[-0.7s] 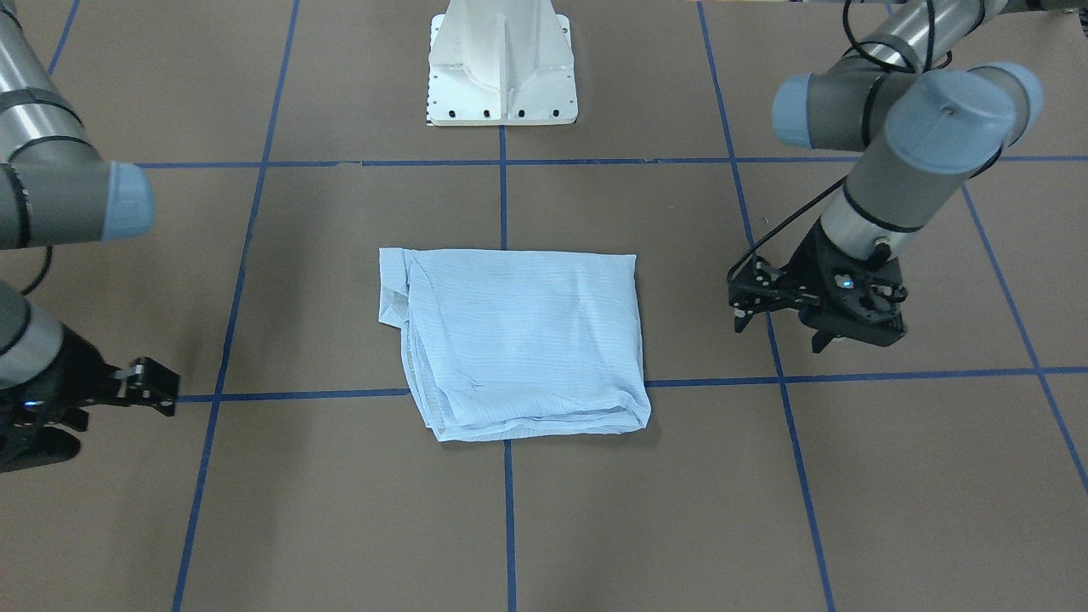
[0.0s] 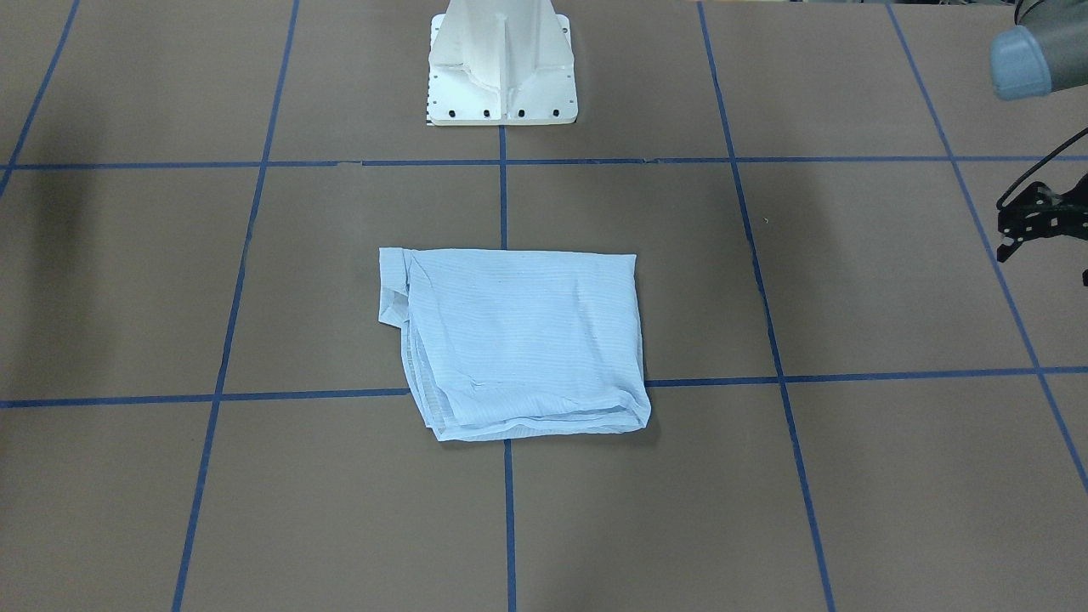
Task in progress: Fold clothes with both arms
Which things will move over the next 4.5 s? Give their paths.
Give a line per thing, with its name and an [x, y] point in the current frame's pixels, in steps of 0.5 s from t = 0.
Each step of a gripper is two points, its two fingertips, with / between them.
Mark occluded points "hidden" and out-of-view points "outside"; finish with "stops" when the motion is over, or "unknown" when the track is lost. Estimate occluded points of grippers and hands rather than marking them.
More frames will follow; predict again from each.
robot's left gripper: [1082, 281]/[1003, 258] outside outside outside/[1086, 181] stops

